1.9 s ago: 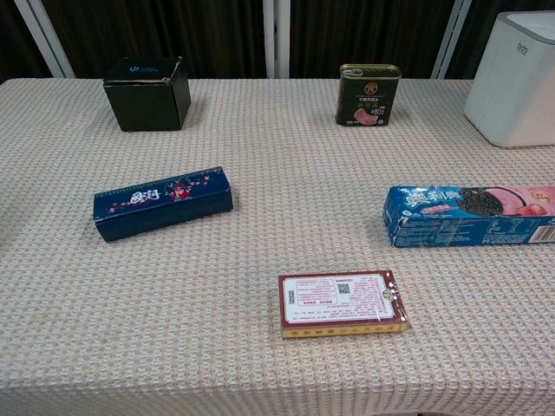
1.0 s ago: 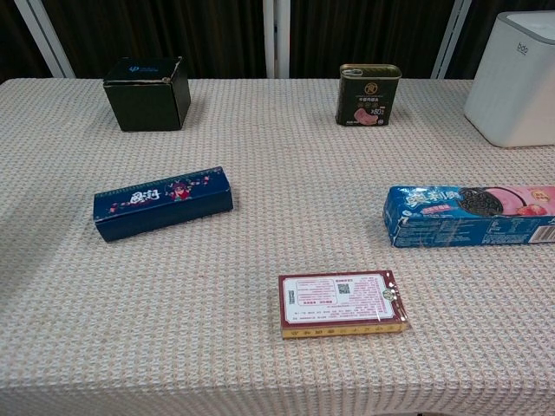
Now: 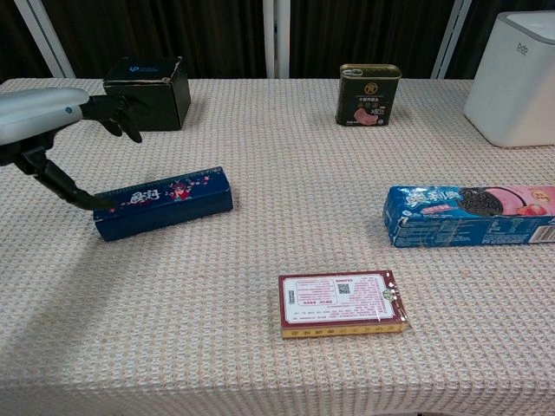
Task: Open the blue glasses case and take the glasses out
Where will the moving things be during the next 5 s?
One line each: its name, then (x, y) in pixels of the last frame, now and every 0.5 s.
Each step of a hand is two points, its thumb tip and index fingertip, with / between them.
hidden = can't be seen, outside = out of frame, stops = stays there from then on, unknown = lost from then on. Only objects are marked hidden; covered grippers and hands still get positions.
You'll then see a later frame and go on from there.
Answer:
blue glasses case: (163, 204) (163, 204) (164, 202) (165, 201) (165, 200) (164, 200) (166, 201) (158, 201) (147, 188) (147, 193) (148, 194)
five-fingered robot hand: (116, 205)/(153, 111) (129, 209)/(163, 128) (137, 210)/(167, 136) (140, 207)/(167, 144) (140, 203)/(163, 150) (139, 200)/(159, 153) (137, 196)/(155, 158) (128, 194)/(143, 161) (95, 158)/(118, 140) (80, 94)/(100, 55) (62, 185)/(113, 148)

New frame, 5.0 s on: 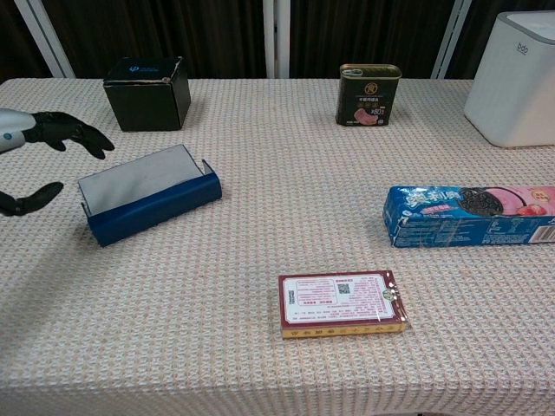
blue glasses case: (148, 194) (147, 196) (142, 207) (143, 220) (143, 225) (137, 224) (114, 232) (93, 244) (88, 259) (88, 266) (88, 266)
black thin-framed glasses: hidden hidden hidden (172, 218) (172, 218) (167, 217) (142, 211) (112, 212) (95, 226) (90, 232) (90, 232)
five-fingered robot hand: (62, 185)/(113, 148) (75, 228)/(129, 191) (99, 234)/(154, 196) (155, 194)/(209, 155) (190, 185)/(240, 149) (190, 186)/(234, 155) (148, 172)/(189, 143) (96, 174)/(137, 147) (69, 192)/(113, 167) (77, 201)/(119, 170) (105, 221)/(136, 184)

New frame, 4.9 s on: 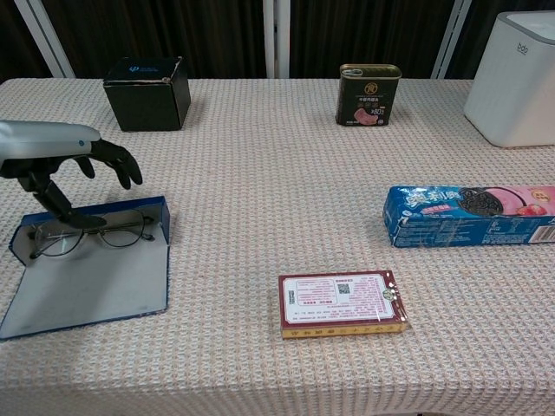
blue glasses case: (88, 266) (88, 264) (88, 264) (85, 260) (90, 241) (109, 204) (109, 201) (113, 199) stops
black thin-framed glasses: (90, 232) (89, 231) (89, 230) (90, 226) (95, 206) (107, 174) (86, 234) (83, 243) stops
five-fingered robot hand: (106, 223)/(140, 183) (101, 212)/(121, 191) (99, 214)/(109, 199) (97, 212)/(104, 199) (100, 193)/(107, 180) (113, 157)/(118, 143) (112, 158)/(117, 144) (116, 159)/(129, 130) (106, 168)/(130, 107) (73, 217)/(102, 164) (68, 249)/(93, 213)

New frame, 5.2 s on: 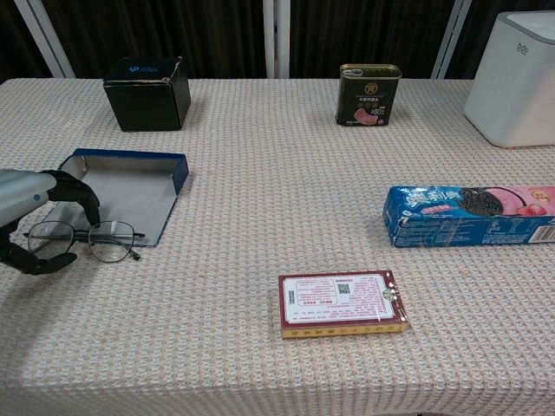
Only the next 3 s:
black thin-framed glasses: (83, 242) (70, 255) (69, 254) (74, 272) (110, 262) stops
five-fingered robot hand: (75, 256)/(96, 225) (73, 260)/(97, 211) (77, 259)/(104, 216) (84, 277)/(116, 229) (88, 290)/(138, 210) (72, 244)/(117, 154) outside

